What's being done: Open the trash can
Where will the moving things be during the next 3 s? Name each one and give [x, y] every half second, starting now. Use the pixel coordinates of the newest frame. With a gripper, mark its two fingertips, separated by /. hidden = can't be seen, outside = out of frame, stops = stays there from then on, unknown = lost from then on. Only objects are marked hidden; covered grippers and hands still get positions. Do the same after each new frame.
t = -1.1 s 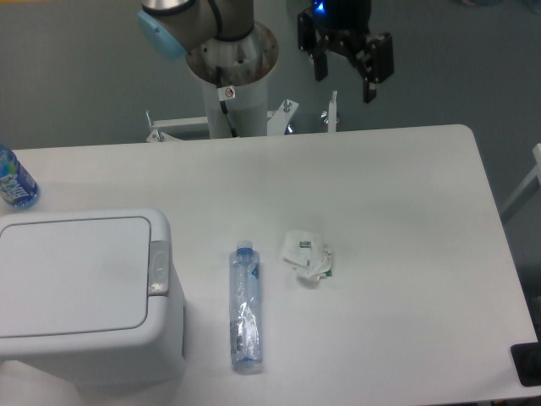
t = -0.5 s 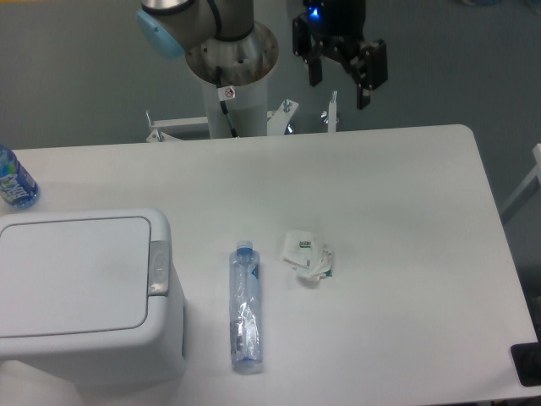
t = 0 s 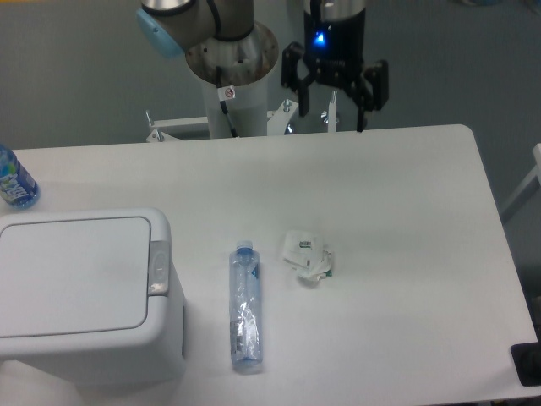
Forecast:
white trash can lid: [73, 275] [73, 275] [73, 275] [73, 275] [73, 275] [52, 267] [14, 253]
gripper: [360, 127]/[306, 114] [310, 199]/[249, 197] [276, 251]/[209, 252] [250, 273]/[182, 271] [244, 278]/[176, 276] [236, 279]/[169, 276] [237, 280]/[170, 278]

